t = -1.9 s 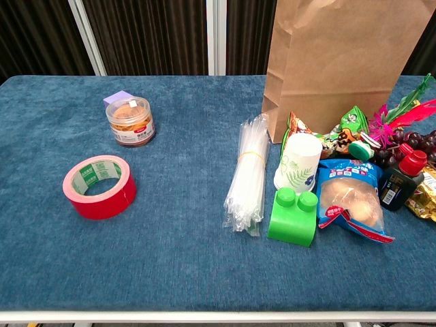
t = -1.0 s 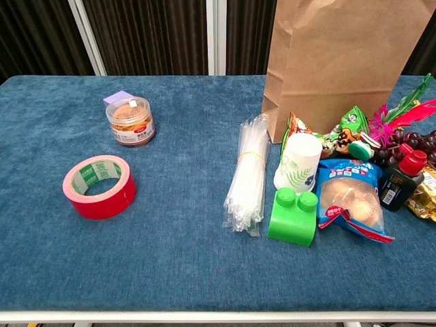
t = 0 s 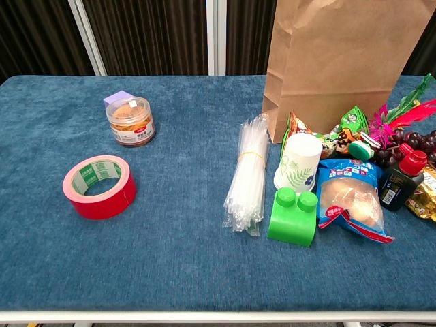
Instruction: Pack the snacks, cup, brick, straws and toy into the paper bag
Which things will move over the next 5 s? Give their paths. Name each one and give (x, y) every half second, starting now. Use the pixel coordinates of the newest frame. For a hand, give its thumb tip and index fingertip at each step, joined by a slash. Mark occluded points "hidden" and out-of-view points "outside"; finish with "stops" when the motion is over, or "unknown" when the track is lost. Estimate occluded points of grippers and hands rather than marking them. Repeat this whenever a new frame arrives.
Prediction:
feather shuttlecock toy: (392, 123) (392, 124) (392, 125) (392, 125) (393, 128) (396, 132) (402, 122) (413, 83) (419, 59) hidden hidden
silver and black robot hand: outside (435, 123)/(403, 82) (433, 128)/(394, 96) (425, 131)/(389, 107) (416, 129)/(392, 112) (417, 125)/(408, 113) (420, 121)/(414, 110) outside outside outside outside

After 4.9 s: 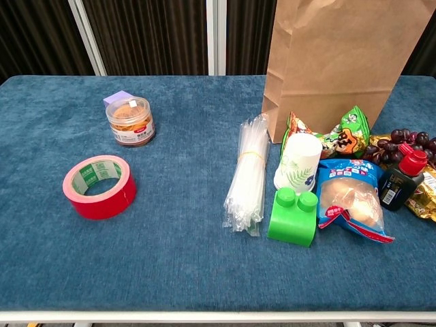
bunch of dark grapes: (402, 148) (402, 148) (402, 148) (402, 148) (402, 148) (402, 148) (402, 148) (402, 147) (401, 147) (414, 140) (426, 129)
silver and black robot hand: outside outside outside outside outside outside outside (435, 143)/(409, 112) (428, 150)/(398, 123) (417, 149)/(398, 134) (409, 135)/(410, 121)

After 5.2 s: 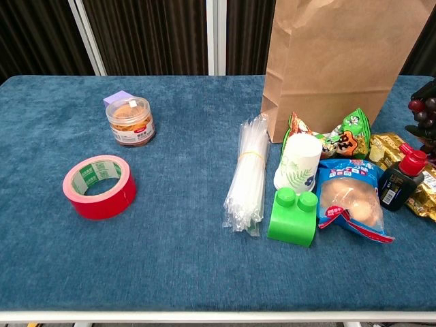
bunch of dark grapes: (428, 125) (430, 104) hidden hidden hidden hidden hidden hidden hidden hidden hidden
silver and black robot hand: (406, 128)/(416, 110) (410, 106)/(419, 90) outside outside outside outside outside outside outside outside (430, 149)/(401, 115)

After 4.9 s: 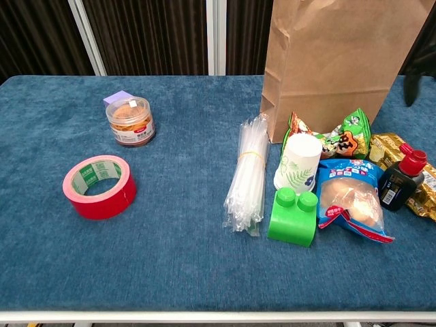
blue bread packet: (351, 198) (351, 198) (351, 198) (349, 198) (346, 192) (349, 189) (353, 173) (360, 122) hidden hidden hidden
green toy brick: (294, 217) (294, 217) (294, 217) (293, 217) (290, 217) (289, 216) (283, 215) stops
black bottle with red cap: (401, 181) (401, 181) (401, 181) (401, 181) (401, 181) (403, 182) (406, 185) stops
silver and black robot hand: (435, 140)/(409, 104) (410, 188)/(372, 160) (396, 208)/(350, 184) (390, 218)/(337, 189) (380, 217)/(328, 186) (377, 203)/(334, 180) (387, 185)/(350, 163) (403, 136)/(365, 107) outside outside outside

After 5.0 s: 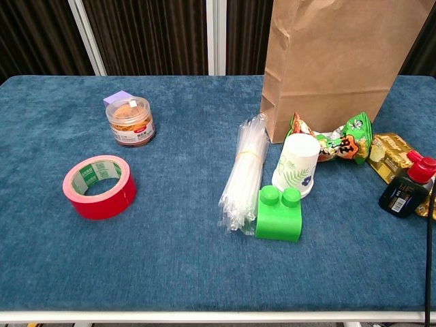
silver and black robot hand: outside outside outside outside outside outside (389, 139)/(361, 102) (364, 149)/(334, 113) (354, 160)/(321, 126) (348, 166)/(318, 132) (345, 153)/(329, 134)

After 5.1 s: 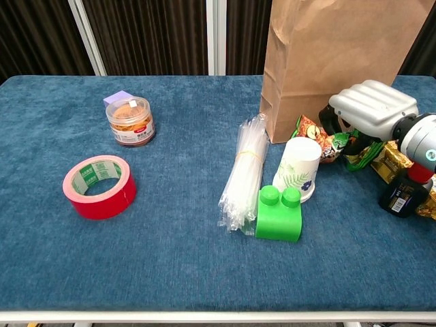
green and orange snack bag: (337, 144) (340, 93) (347, 1) hidden hidden hidden hidden (411, 0) hidden hidden hidden
silver and black robot hand: (345, 151)/(331, 134) (355, 102)/(342, 79) outside outside outside outside outside outside outside outside outside

